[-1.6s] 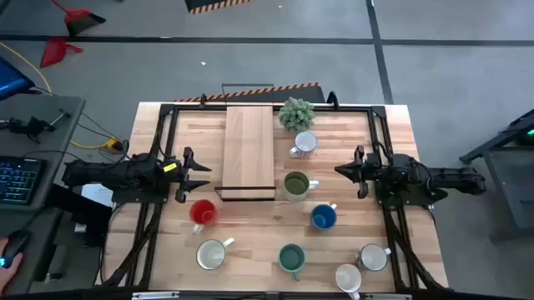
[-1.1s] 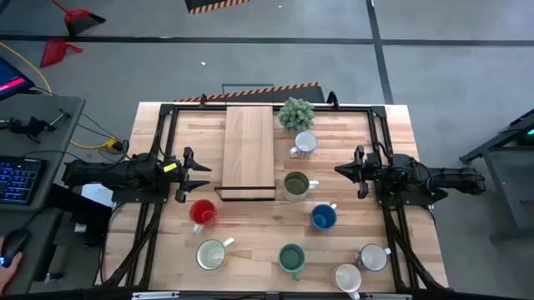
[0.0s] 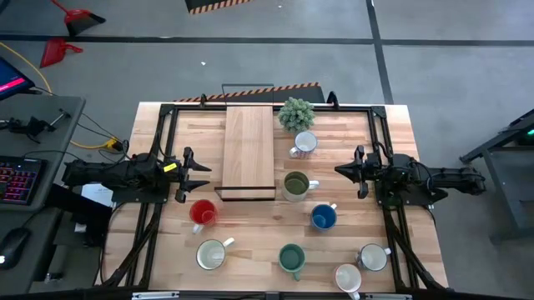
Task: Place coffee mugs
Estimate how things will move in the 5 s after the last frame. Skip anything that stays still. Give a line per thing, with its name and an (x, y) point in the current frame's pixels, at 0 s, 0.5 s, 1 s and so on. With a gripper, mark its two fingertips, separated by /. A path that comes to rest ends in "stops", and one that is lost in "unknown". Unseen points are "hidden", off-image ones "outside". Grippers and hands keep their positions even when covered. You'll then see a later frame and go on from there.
robot's left gripper: (211, 171)/(210, 182) (211, 171)/(210, 182) (211, 170)/(209, 181) (211, 170)/(209, 181) (206, 153)/(207, 164) (209, 160)/(209, 171) (206, 150)/(209, 160) (208, 155)/(209, 165) (208, 154)/(210, 165) (208, 155)/(209, 164) (207, 150)/(209, 160)
robot's right gripper: (334, 169)/(334, 169) (334, 169)/(334, 169) (334, 168)/(334, 168) (334, 168)/(334, 168) (340, 154)/(340, 154) (348, 143)/(348, 143) (348, 140)/(348, 140) (329, 137)/(331, 133) (319, 135)/(323, 129) (321, 134)/(323, 128) (314, 146)/(315, 139)

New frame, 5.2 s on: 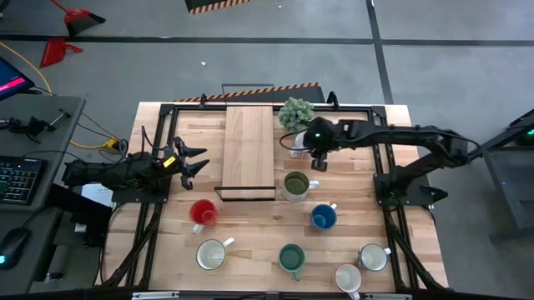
white patterned mug: (305, 145) (305, 145) hidden hidden hidden (259, 101) (252, 116) (255, 134) (257, 142) stops
robot's right gripper: (307, 152)/(308, 146) (303, 156)/(304, 150) (301, 156)/(302, 155) (301, 154)/(301, 154) (281, 117)/(281, 117) (252, 105)/(252, 105) (252, 125)/(252, 125) (256, 144)/(256, 144) (261, 152)/(261, 152) (256, 153)/(256, 150) (251, 150)/(252, 146)

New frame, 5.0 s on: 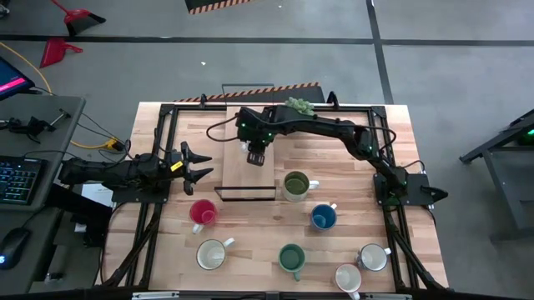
white patterned mug: (255, 142) (255, 142) (255, 142) (255, 142) (255, 142) (255, 142) (248, 140) (242, 136) (242, 142) (243, 147) (243, 147)
robot's right gripper: (251, 150)/(252, 146) (257, 136)/(257, 131) (258, 126)/(259, 121) (259, 131)/(260, 126) (257, 137)/(258, 132) (254, 136)/(255, 132) (252, 133)/(252, 133) (245, 127)/(245, 127) (248, 133)/(248, 133) (246, 142)/(246, 142) (245, 141)/(246, 139)

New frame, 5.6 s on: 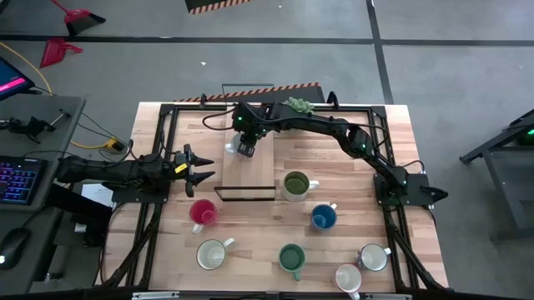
robot's left gripper: (214, 163)/(215, 172) (214, 163)/(215, 172) (215, 166)/(216, 175) (216, 165)/(216, 174) (212, 150)/(215, 160) (202, 122)/(207, 132) (228, 114)/(230, 125) (240, 119)/(240, 126) (241, 127)/(240, 134) (243, 128)/(243, 135) (246, 136)/(245, 143)
robot's right gripper: (242, 140)/(244, 135) (250, 131)/(252, 124) (282, 141)/(282, 135) (307, 153)/(308, 147) (308, 158)/(309, 152) (307, 158)/(307, 152) (307, 160)/(307, 154) stops

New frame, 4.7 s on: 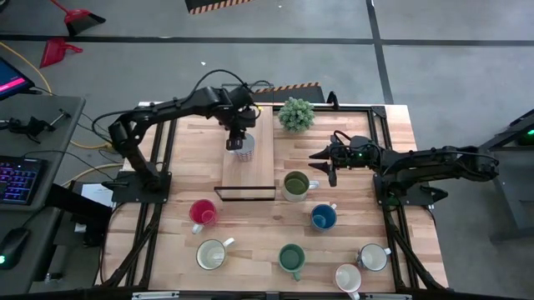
white patterned mug: (242, 147) (241, 146) (239, 144) (236, 136) (232, 120) stops
robot's left gripper: (245, 131)/(244, 138) (245, 137)/(245, 144) (243, 136)/(243, 137) (239, 127)/(239, 128) (234, 112)/(234, 112) stops

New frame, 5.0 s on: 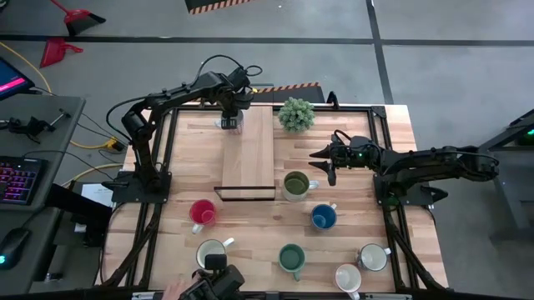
robot's left gripper: (233, 111)/(233, 113) (233, 111)/(233, 113) (233, 110)/(233, 112) (233, 107)/(233, 114) (233, 101)/(233, 108) (231, 93)/(232, 101) (208, 124)/(209, 133) (193, 164)/(192, 171) (195, 167)/(194, 174) (196, 160)/(196, 167) (210, 151)/(210, 160)

